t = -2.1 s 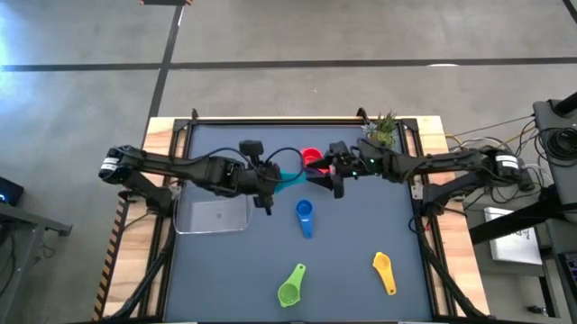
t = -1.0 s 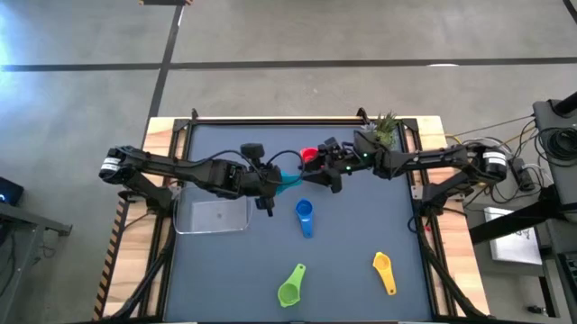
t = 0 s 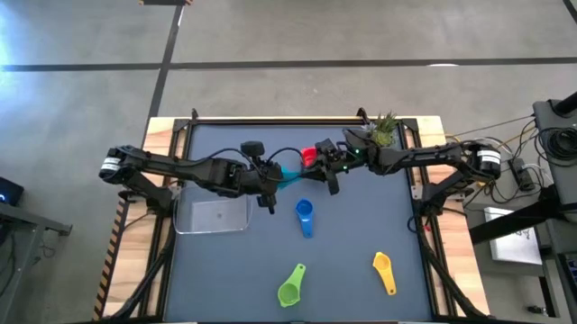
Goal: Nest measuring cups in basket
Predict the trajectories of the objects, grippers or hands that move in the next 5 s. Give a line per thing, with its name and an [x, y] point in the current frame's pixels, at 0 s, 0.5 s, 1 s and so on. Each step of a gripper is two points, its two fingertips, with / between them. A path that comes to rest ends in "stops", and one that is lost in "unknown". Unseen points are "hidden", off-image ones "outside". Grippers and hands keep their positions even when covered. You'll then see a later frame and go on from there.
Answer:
teal measuring cup: [287, 177] [308, 163] [312, 159] [314, 157] [315, 156] [317, 154] [319, 151] [319, 151] [318, 155] stops
robot's left gripper: [276, 167]/[276, 168] [269, 157]/[273, 165] [276, 162]/[280, 170] [278, 166]/[282, 174] [279, 169]/[283, 177] [279, 168]/[283, 176] [279, 169]/[283, 177] [279, 169]/[283, 177] [279, 169]/[283, 177] [284, 181]/[287, 189] [297, 203]/[298, 211]
robot's right gripper: [299, 172]/[299, 172] [319, 152]/[319, 152] [324, 142]/[324, 142] [317, 143]/[317, 143] [320, 139]/[321, 136] [327, 140]/[330, 134] [336, 152]/[339, 144] [336, 161]/[339, 152] [334, 180]/[334, 170] [330, 191]/[329, 181] [329, 214]/[326, 203]

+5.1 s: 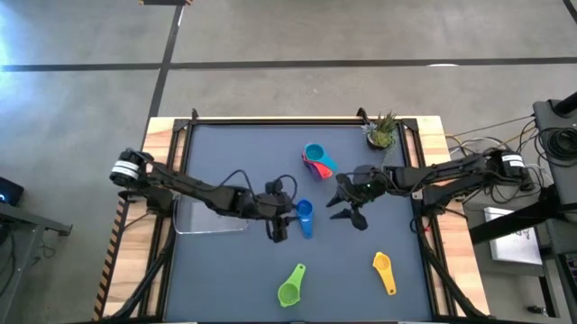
robot's left gripper: [299, 209]/[301, 217] [294, 252]/[294, 259] [291, 274]/[292, 284] [284, 280]/[286, 292] [283, 282]/[283, 292] [281, 288]/[281, 289] [287, 282]/[287, 282] [291, 271]/[291, 271] [293, 282]/[293, 286] [285, 274]/[291, 291] [283, 282]/[290, 298]
robot's right gripper: [330, 217]/[327, 207] [332, 227]/[328, 219] [336, 226]/[332, 217] [337, 226]/[332, 218] [336, 224]/[333, 217] [336, 224]/[333, 218] [334, 221]/[332, 215] stops

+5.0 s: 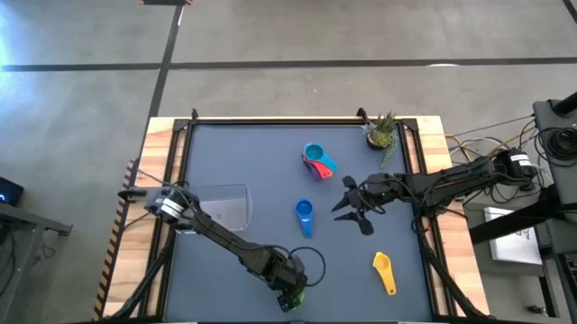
green measuring cup: [294, 290] [285, 286] [286, 261] [292, 228] [298, 209] [298, 210] [300, 208] [300, 208] [300, 208] [299, 208] [301, 198]
robot's left gripper: [283, 282]/[290, 298] [280, 284]/[280, 287] [278, 253]/[278, 253] [288, 218]/[288, 218] [292, 202]/[292, 202] [292, 203]/[292, 203] [294, 202]/[294, 202] [294, 202]/[294, 202] [292, 202]/[292, 202] [292, 203]/[292, 204] [283, 183]/[284, 188]
robot's right gripper: [334, 219]/[332, 212] [334, 218]/[332, 212] [334, 223]/[331, 216] [333, 219]/[330, 212] [334, 205]/[334, 199] [330, 199]/[330, 196] [326, 204]/[325, 193] [310, 213]/[308, 195] [304, 211]/[302, 199] [304, 209]/[303, 202] [307, 198]/[307, 191]

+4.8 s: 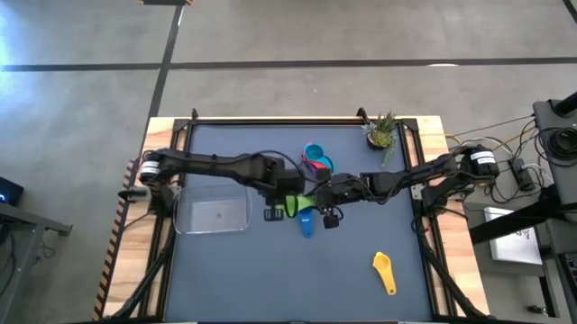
green measuring cup: [299, 203] [303, 190] [298, 189] [299, 189] [299, 189] [299, 189] [299, 189] [300, 189] [302, 190] [311, 186] [320, 172]
blue measuring cup: [305, 217] [298, 208] [291, 222] stops
robot's left gripper: [280, 192]/[280, 196] [291, 182]/[292, 188] [291, 192]/[292, 197] [296, 192]/[297, 197] [289, 186]/[290, 190] [290, 191]/[291, 194] [290, 188]/[292, 192] [288, 193]/[294, 202] [294, 196]/[295, 197] [302, 190]/[302, 190] [319, 179]/[319, 179]
robot's right gripper: [305, 206]/[304, 198] [316, 176]/[316, 172] [319, 177]/[319, 176] [319, 179]/[319, 178] [326, 183]/[325, 182] [337, 182]/[337, 181] stops

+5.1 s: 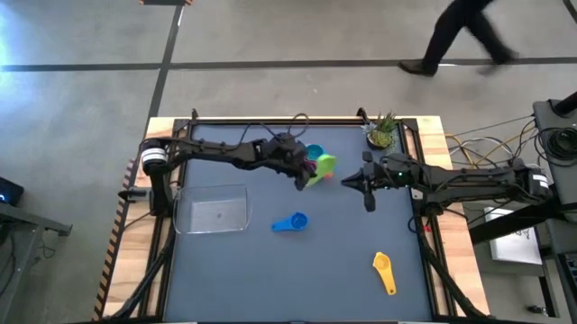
green measuring cup: [322, 168] [316, 154] stops
robot's left gripper: [316, 174]/[316, 174] [312, 160]/[312, 160] [308, 158]/[311, 159] [308, 153]/[310, 155] [287, 153]/[291, 158] [276, 168]/[276, 169] [278, 169]/[278, 170] [279, 170]/[279, 171] [279, 172]/[280, 173] [279, 173]/[280, 174] [280, 177]/[280, 178]
robot's right gripper: [342, 183]/[342, 182] [343, 182]/[343, 181] [343, 182]/[343, 181] [343, 183]/[343, 182] [343, 181]/[343, 180] [332, 169]/[332, 168] [312, 156]/[312, 155] [305, 155]/[305, 155] [308, 156]/[308, 155] [307, 197]/[306, 196] [306, 225]/[306, 224]

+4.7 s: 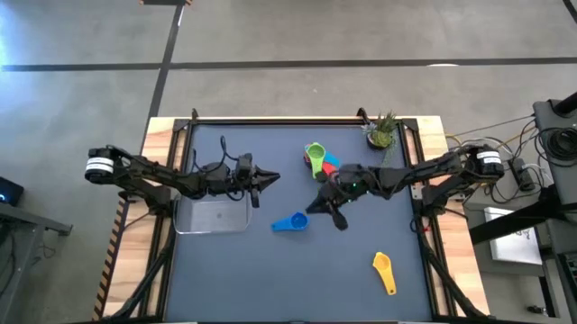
blue measuring cup: [291, 222] [291, 222] [292, 220] [293, 217] [311, 209] [320, 208] [324, 209] stops
robot's right gripper: [307, 211]/[306, 210] [305, 227]/[305, 226] [303, 239]/[300, 231] [303, 227]/[302, 222] [319, 221]/[318, 221] [334, 220]/[333, 217] [336, 221]/[333, 212] [335, 223]/[334, 217] [340, 219]/[339, 215] [343, 207]/[343, 203] [342, 207]/[342, 204]

